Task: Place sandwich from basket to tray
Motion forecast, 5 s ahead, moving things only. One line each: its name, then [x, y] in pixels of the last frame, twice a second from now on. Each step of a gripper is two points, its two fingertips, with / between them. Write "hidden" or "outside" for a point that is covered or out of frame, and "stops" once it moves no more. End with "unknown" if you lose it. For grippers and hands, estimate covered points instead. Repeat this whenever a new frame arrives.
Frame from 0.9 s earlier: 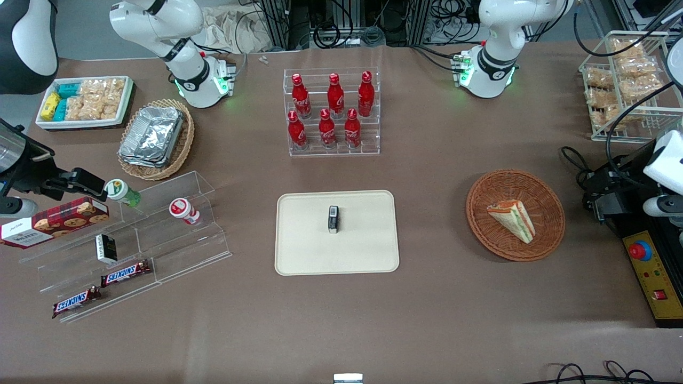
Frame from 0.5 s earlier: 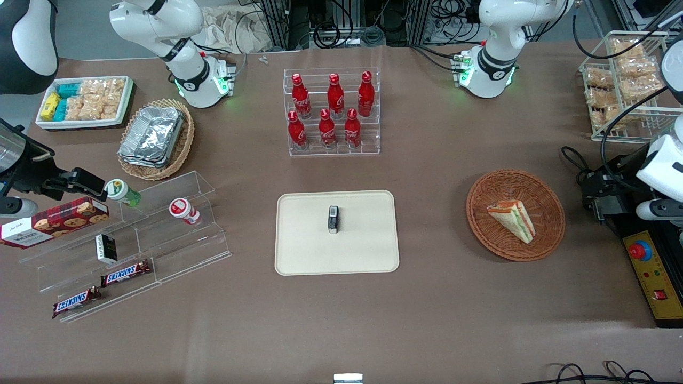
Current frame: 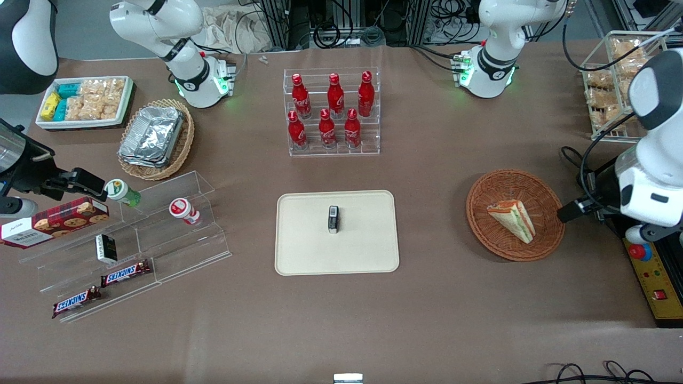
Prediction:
wrapped triangular sandwich: [513, 219] [513, 219] [513, 219] [513, 219] [513, 219] [525, 217] [547, 207] [503, 207] [434, 220] [396, 230] [389, 230]
gripper: [563, 220]/[598, 204] [525, 235]/[543, 210] [513, 227]/[526, 203] [509, 227]/[521, 203] [509, 229]/[519, 210] [521, 223]/[525, 215] [549, 208]/[553, 204] [507, 193]/[513, 190] [415, 215]/[421, 214] [384, 225]/[389, 224] [377, 226]/[385, 225]

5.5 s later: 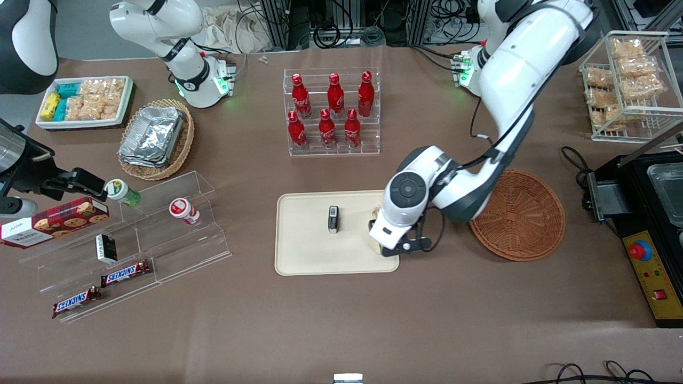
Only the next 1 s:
gripper: [380, 231]/[409, 225] [467, 218]/[503, 206] [580, 186]/[621, 179]

